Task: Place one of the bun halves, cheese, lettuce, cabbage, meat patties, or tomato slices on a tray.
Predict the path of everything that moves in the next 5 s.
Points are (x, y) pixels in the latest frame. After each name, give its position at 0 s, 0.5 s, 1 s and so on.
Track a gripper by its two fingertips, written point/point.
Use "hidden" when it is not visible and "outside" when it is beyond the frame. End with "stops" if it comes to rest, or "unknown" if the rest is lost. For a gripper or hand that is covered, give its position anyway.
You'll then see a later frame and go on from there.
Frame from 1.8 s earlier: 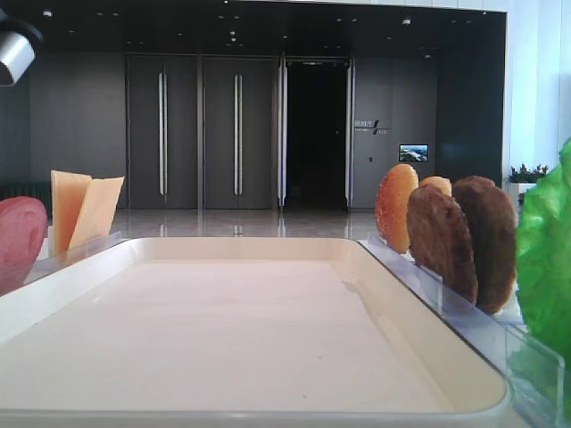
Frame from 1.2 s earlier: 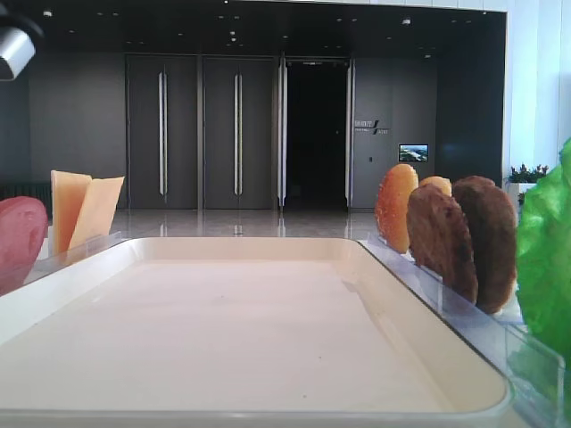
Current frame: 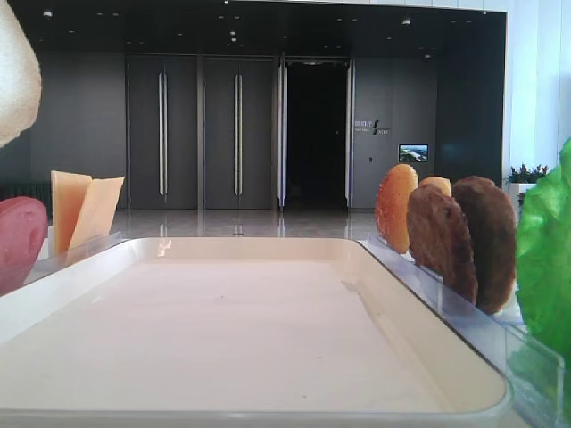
toasted bottom bun half: (5, 73) (14, 70) (137, 53) (181, 102) (225, 150) (253, 213) (251, 264) (239, 283) (229, 305) (219, 337) (219, 337)
black robot gripper: outside outside (137, 3)/(96, 29) (175, 55)/(136, 85) (214, 108)/(177, 141) (239, 174)/(201, 208) (239, 220)/(195, 261) (231, 224)/(175, 280) (210, 198)/(141, 267) (192, 165)/(118, 239) (170, 71)/(96, 124)

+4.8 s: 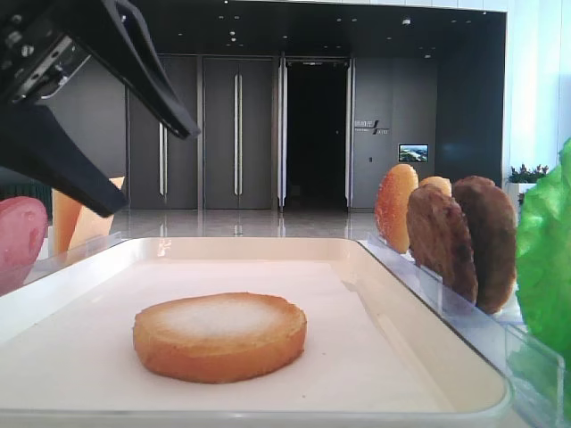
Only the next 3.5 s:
black robot gripper: (191, 132)/(117, 208) (146, 5)/(73, 34) outside outside outside outside outside outside

